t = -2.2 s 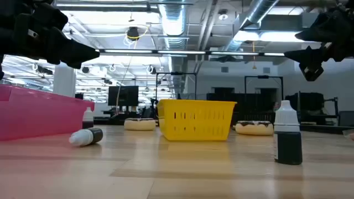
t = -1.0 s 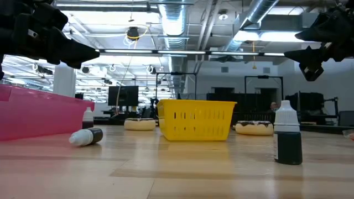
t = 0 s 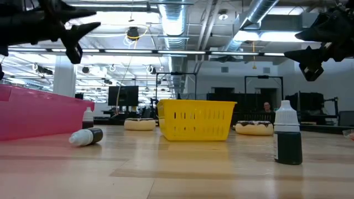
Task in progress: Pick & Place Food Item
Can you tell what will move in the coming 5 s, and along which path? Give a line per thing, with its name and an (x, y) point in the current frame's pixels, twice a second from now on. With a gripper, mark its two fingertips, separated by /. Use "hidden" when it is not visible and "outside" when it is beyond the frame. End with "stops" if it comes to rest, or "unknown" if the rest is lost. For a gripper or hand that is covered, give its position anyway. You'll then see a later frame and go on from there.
robot's left gripper: (101, 24)/(98, 15) (103, 21)/(100, 12) (111, 19)/(109, 10) outside outside (101, 53)/(92, 47) (93, 87)/(81, 83) (95, 104)/(85, 102) (90, 115)/(81, 114) (91, 121)/(85, 121) (91, 120)/(90, 119)
robot's right gripper: (294, 41)/(284, 56) (293, 41)/(284, 56) (285, 10)/(278, 30) outside outside outside stops

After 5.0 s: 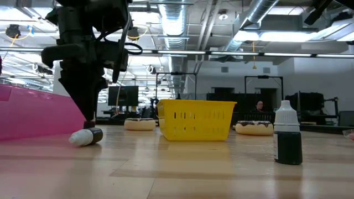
small dropper bottle with white cap: (89, 119) (145, 83) (189, 31) (218, 28) (235, 43) (241, 62) (242, 81) (229, 88) (200, 70) (196, 82) (197, 101)
robot's left gripper: (91, 120)/(90, 119) (145, 78)/(145, 75) (188, 15)/(189, 11) (218, 26)/(219, 24) (235, 39)/(236, 37) (244, 57)/(246, 55) (240, 75)/(242, 74) (231, 90)/(233, 89) (200, 64)/(200, 63) (187, 95)/(187, 95) (193, 94)/(193, 94)

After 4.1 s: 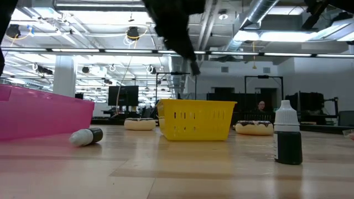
small dropper bottle with white cap: (194, 66) (196, 86) (198, 105) (200, 125) stops
robot's left gripper: (192, 64)/(193, 63) (187, 96)/(187, 96) (194, 94)/(194, 94) (192, 83)/(193, 81) (131, 7)/outside (79, 83)/(57, 80) (91, 112)/(66, 114) (84, 127)/(58, 130) (102, 120)/(77, 126) (102, 135)/(78, 140) (105, 140)/(85, 144)

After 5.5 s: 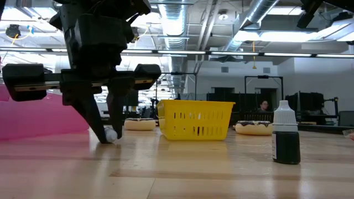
dark dropper bottle with white cap: (110, 135) (156, 90) (186, 78) (189, 112) (185, 131) stops
robot's left gripper: (114, 138)/(103, 141) (162, 30)/(157, 29) (203, 87)/(203, 87) (201, 93)/(201, 93) (198, 45)/(195, 40) (190, 51)/(171, 42) (250, 33)/(241, 16) (295, 81)/(307, 73) (281, 104)/(286, 101) (279, 110)/(284, 109) (280, 111)/(284, 109)

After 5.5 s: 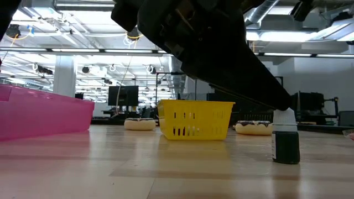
dark green dropper bottle with white cap: (285, 134) (314, 144) (352, 158) (353, 159) (352, 159) (351, 159) (353, 159) stops
robot's left gripper: (286, 106)/(288, 104) (290, 102)/(290, 102) (285, 95)/(285, 95) outside outside outside outside outside outside stops
robot's right gripper: outside outside outside outside outside/(353, 52) outside/(334, 126) outside/(323, 132) outside/(339, 132) outside/(307, 127) outside/(317, 120) outside/(299, 70)

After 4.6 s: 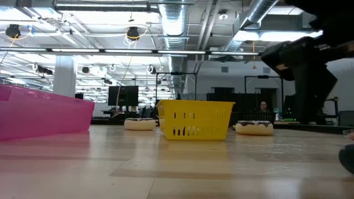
dark green dropper bottle with white cap: (353, 159) (353, 159) (353, 159) (353, 159) (312, 136) (271, 113) (241, 110) (218, 119) (195, 129) (191, 130) (191, 130)
robot's right gripper: outside/(307, 121) (353, 36)/(291, 58) outside/(309, 105) outside/(327, 140) outside/(326, 168) (318, 151)/(300, 147) (187, 68)/(185, 69) (182, 111)/(180, 111) (186, 109)/(184, 110) (348, 5)/(330, 36) outside

